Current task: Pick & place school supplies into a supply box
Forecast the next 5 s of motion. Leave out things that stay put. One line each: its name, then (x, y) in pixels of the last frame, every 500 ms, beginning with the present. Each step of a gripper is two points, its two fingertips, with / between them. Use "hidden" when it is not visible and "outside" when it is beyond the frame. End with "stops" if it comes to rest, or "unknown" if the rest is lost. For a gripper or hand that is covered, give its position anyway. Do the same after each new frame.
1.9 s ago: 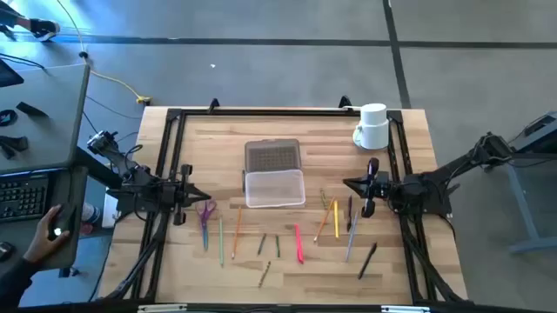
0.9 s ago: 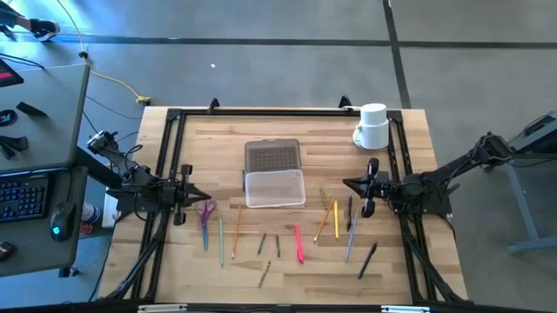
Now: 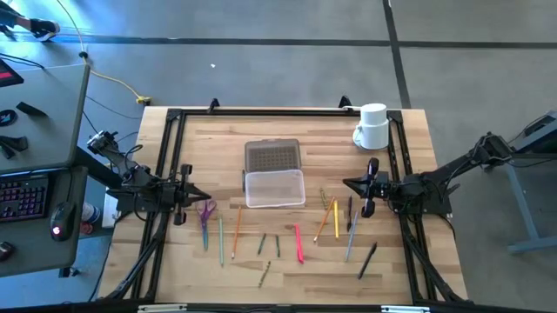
robot's left gripper: (211, 197)/(210, 199) (211, 197)/(210, 199) (211, 197)/(210, 199) (211, 197)/(210, 199) (211, 197)/(210, 199) (211, 197)/(210, 199) (210, 197)/(210, 200) (207, 207)/(207, 209) (209, 208)/(208, 211) (213, 188)/(213, 190) (213, 181)/(213, 189)
robot's right gripper: (343, 182)/(343, 182) (343, 182)/(343, 182) (343, 182)/(343, 182) (343, 182)/(343, 182) (343, 182)/(343, 182) (343, 182)/(343, 182) (343, 182)/(343, 182) (343, 182)/(343, 182) (344, 182)/(344, 182) (347, 177)/(347, 177) (351, 167)/(351, 167)

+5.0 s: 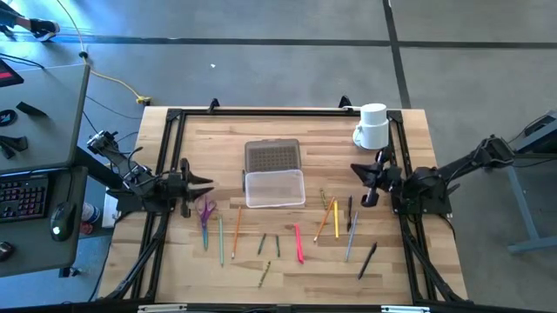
olive yellow crayon: (324, 198) (324, 198) (324, 198) hidden hidden hidden hidden hidden (276, 186) stops
robot's left gripper: (213, 181)/(213, 189) (208, 164)/(212, 176) (208, 165)/(212, 176) (207, 163)/(212, 174) (207, 163)/(212, 174) (207, 163)/(212, 174) (207, 163)/(212, 174) (207, 163)/(212, 174) (206, 162)/(211, 173) (207, 162)/(210, 171) (200, 150)/(206, 160)
robot's right gripper: (351, 167)/(351, 167) (334, 164)/(336, 158) (325, 180)/(329, 175) (322, 198)/(326, 194) (322, 194)/(326, 192) (324, 194)/(324, 193) (308, 172)/(308, 172) (283, 182)/(283, 181) (285, 178)/(286, 175) (268, 174)/(269, 170) (267, 172)/(268, 168)

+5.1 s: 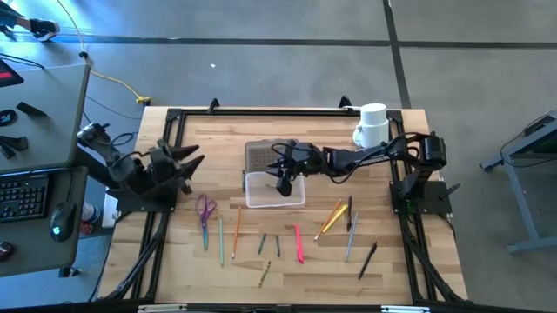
mint green pencil: (221, 241) (221, 241) (221, 241) (221, 241) (221, 241) (223, 241) (227, 241) (228, 241) (228, 241) (212, 243) (213, 229)
robot's left gripper: (199, 146)/(205, 156) (208, 144)/(215, 155) (217, 189)/(221, 199) (216, 207)/(221, 215) (220, 214)/(224, 218) (222, 215)/(227, 219) (230, 217)/(234, 222) (221, 214)/(227, 218) (219, 216)/(225, 220) (221, 216)/(226, 219) (232, 211)/(233, 211)

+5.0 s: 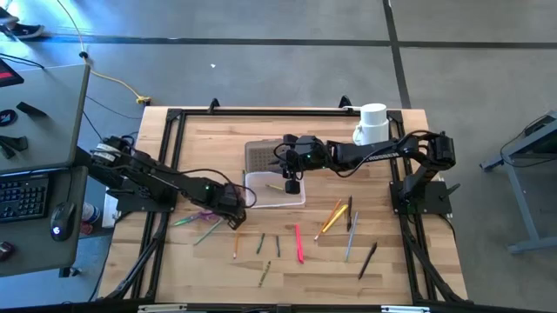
mint green pencil: (213, 229) (214, 229) (214, 229) (214, 229) (214, 229) hidden hidden hidden (214, 240) (215, 237) (216, 234)
robot's left gripper: (232, 211)/(233, 211) (236, 212)/(237, 213) (223, 216)/(227, 222) (226, 214)/(230, 219) (233, 212)/(237, 217) (242, 210)/(245, 214) (237, 212)/(240, 216) (236, 213)/(240, 216) (238, 215)/(238, 215) (234, 212)/(234, 212) (234, 211)/(234, 211)
robot's right gripper: (270, 170)/(270, 165) (270, 171)/(270, 165) (270, 171)/(270, 166) (270, 171)/(270, 166) (270, 171)/(270, 165) (270, 171)/(270, 165) (269, 170)/(268, 164) (261, 161)/(261, 155) (263, 155)/(263, 149) (262, 158)/(263, 153) (264, 178)/(263, 172)

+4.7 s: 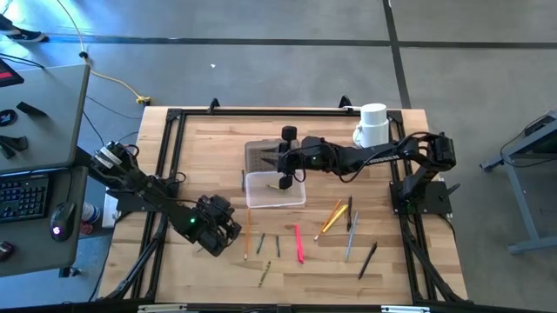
robot's left gripper: (234, 211)/(234, 211) (234, 211)/(234, 211) (230, 208)/(231, 208) (217, 193)/(219, 194) (212, 191)/(217, 197) (212, 175)/(218, 180) (229, 167)/(233, 174) stops
robot's right gripper: (262, 158)/(263, 153) (269, 191)/(267, 185) (258, 211)/(254, 202) (255, 201)/(253, 191) (305, 206)/(302, 196) (343, 222)/(344, 212) (352, 212)/(355, 203) (351, 203)/(355, 195) (350, 202)/(355, 199) stops

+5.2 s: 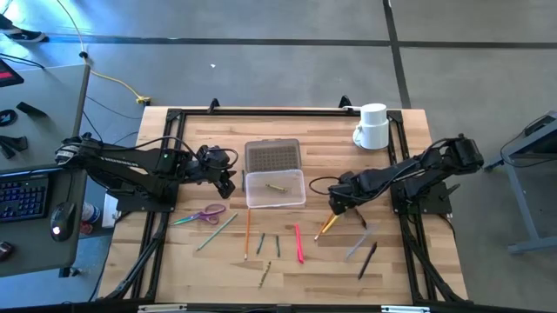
clear plastic supply box with gray lid: (274, 173) (274, 173) (276, 173) (279, 171) (283, 166) (285, 163) (285, 163) (285, 163) (286, 162) (288, 162) (293, 161)
olive yellow crayon: (275, 187) (275, 187) (277, 187) (281, 185) hidden hidden (285, 177) (285, 177) (287, 176) (290, 176) hidden
dark brown pen: (359, 214) (325, 190) hidden hidden hidden hidden (293, 173) stops
light blue pen: (359, 242) (372, 248) stops
robot's left gripper: (232, 166)/(236, 172) (232, 166)/(236, 172) (232, 166)/(236, 172) (232, 168)/(236, 174) (234, 177)/(239, 182) (240, 176)/(246, 181) (239, 179)/(245, 183) (245, 176)/(251, 180) (256, 178)/(261, 182) stops
robot's right gripper: (348, 199)/(349, 199) (311, 179)/(312, 179) (272, 181)/(272, 180) (277, 178)/(278, 174) (288, 171)/(290, 165) (283, 171)/(285, 165) (283, 166)/(285, 159) (281, 169)/(282, 162) stops

